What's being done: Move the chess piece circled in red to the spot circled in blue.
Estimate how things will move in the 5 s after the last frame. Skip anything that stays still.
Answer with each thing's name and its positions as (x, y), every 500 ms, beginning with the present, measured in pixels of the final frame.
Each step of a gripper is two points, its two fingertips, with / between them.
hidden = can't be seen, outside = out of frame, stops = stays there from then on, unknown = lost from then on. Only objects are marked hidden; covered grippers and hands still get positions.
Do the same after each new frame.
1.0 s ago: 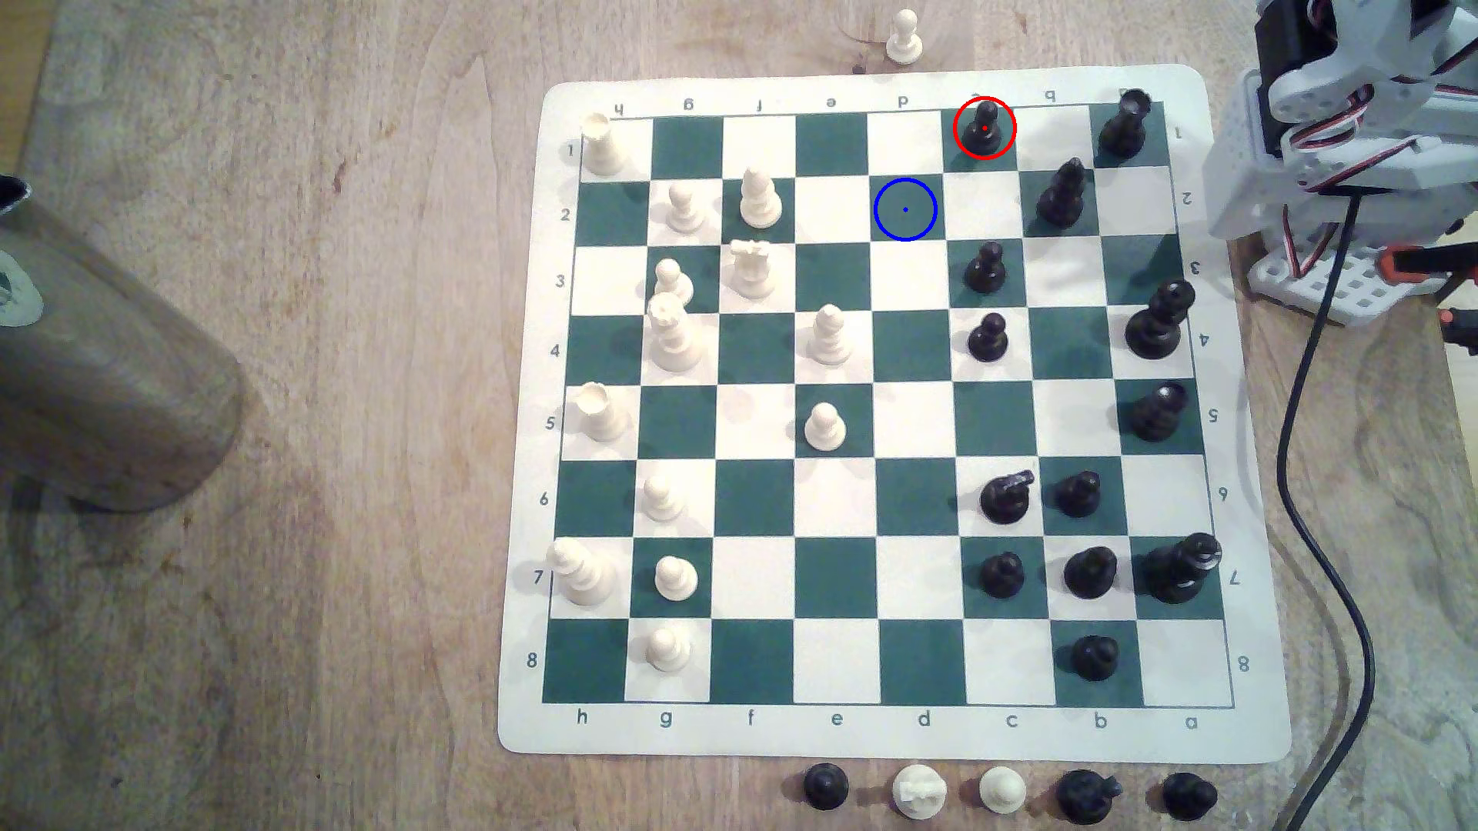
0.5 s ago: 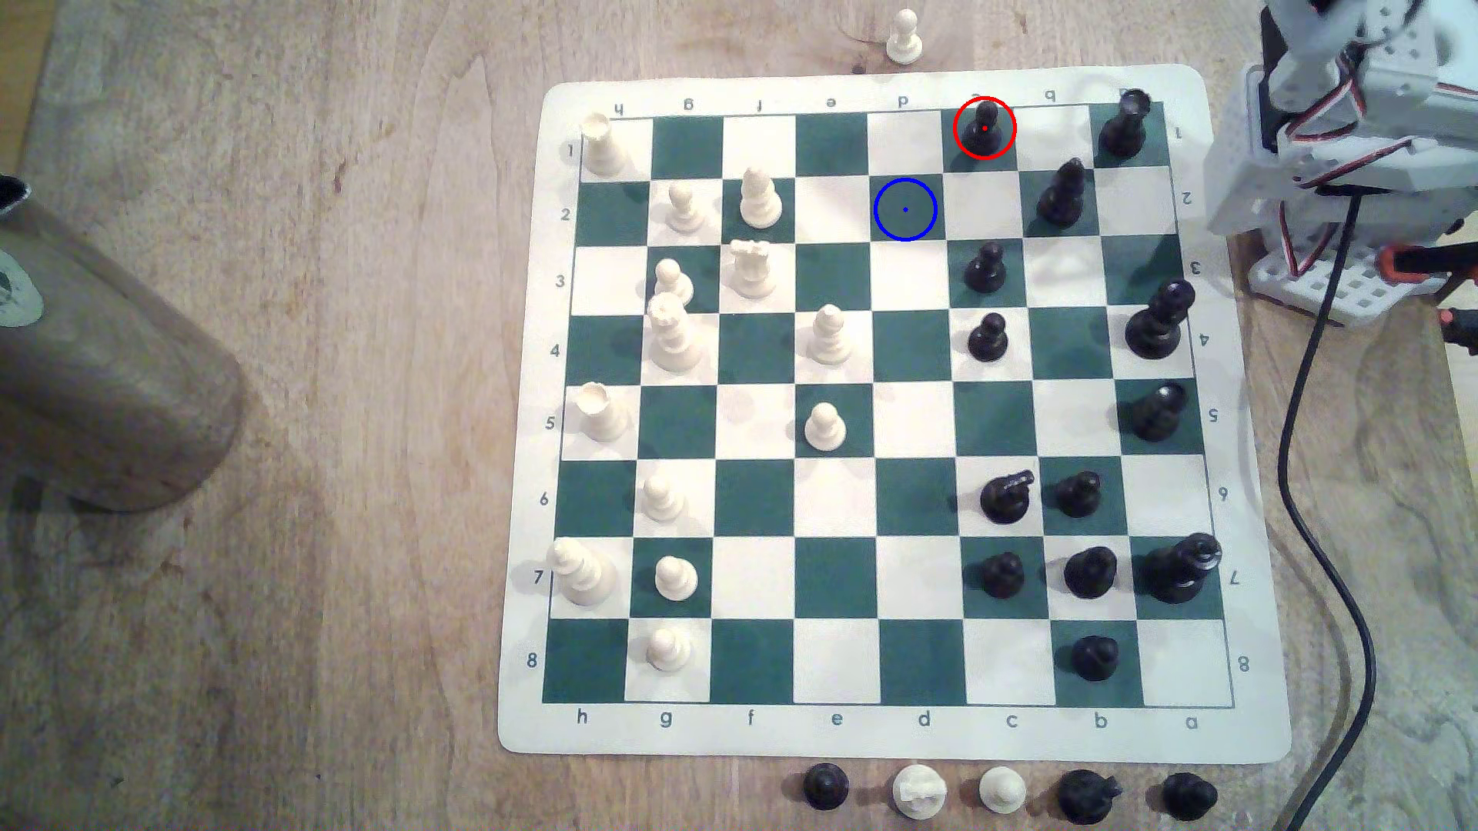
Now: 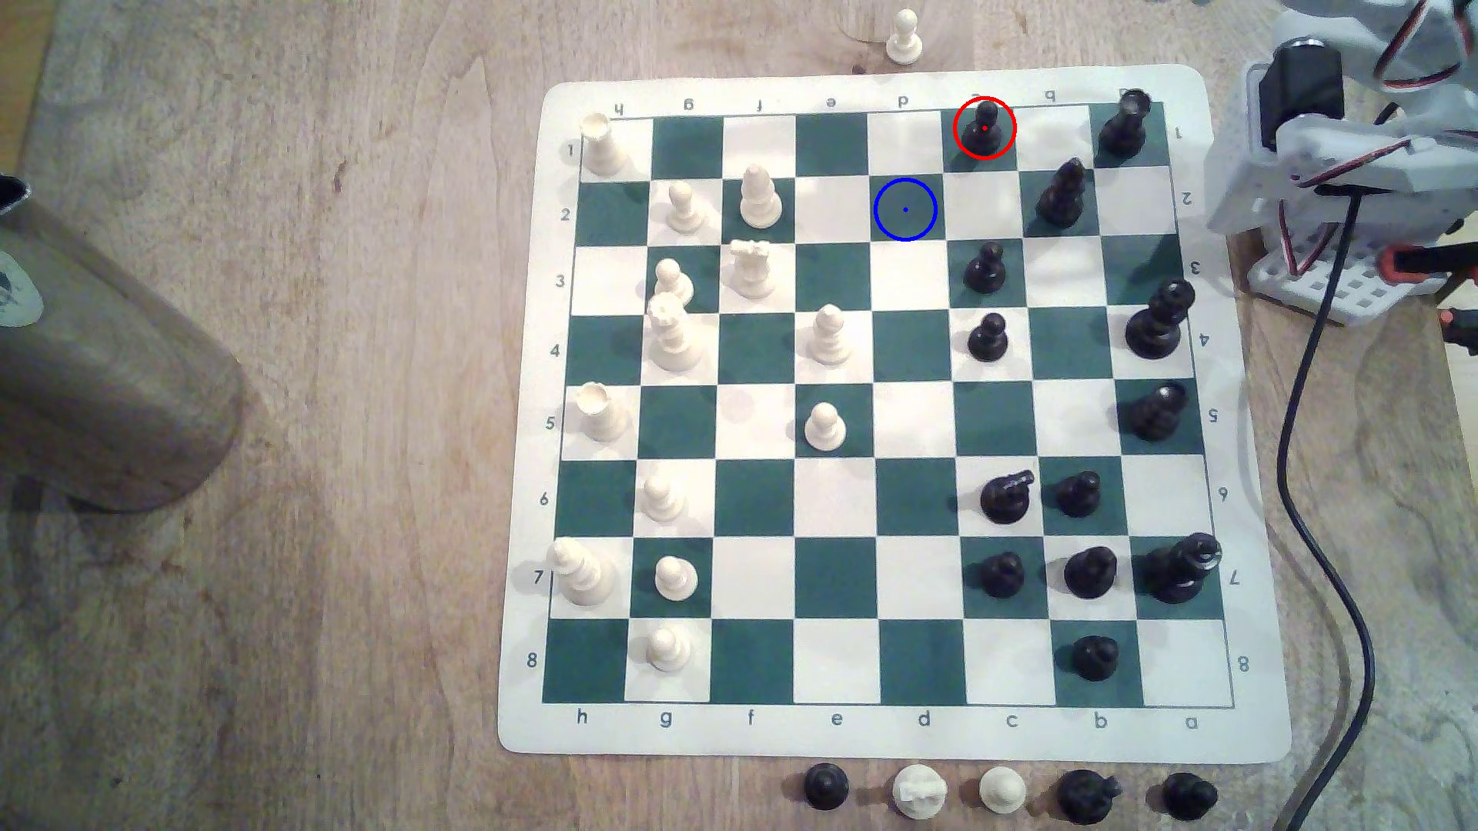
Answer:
black pawn: (984, 129) (984, 129) (984, 129) (984, 129) (984, 129) (984, 129) (984, 129) (984, 129) (978, 107) (927, 170) (911, 200)
gripper: outside outside outside (976, 46)/(990, 30) (976, 102)/(994, 79) (967, 123)/(986, 99) (956, 132)/(970, 112) (956, 131)/(963, 121) (960, 95)/(966, 86) (900, 184)/(903, 173) (892, 226)/(895, 215)

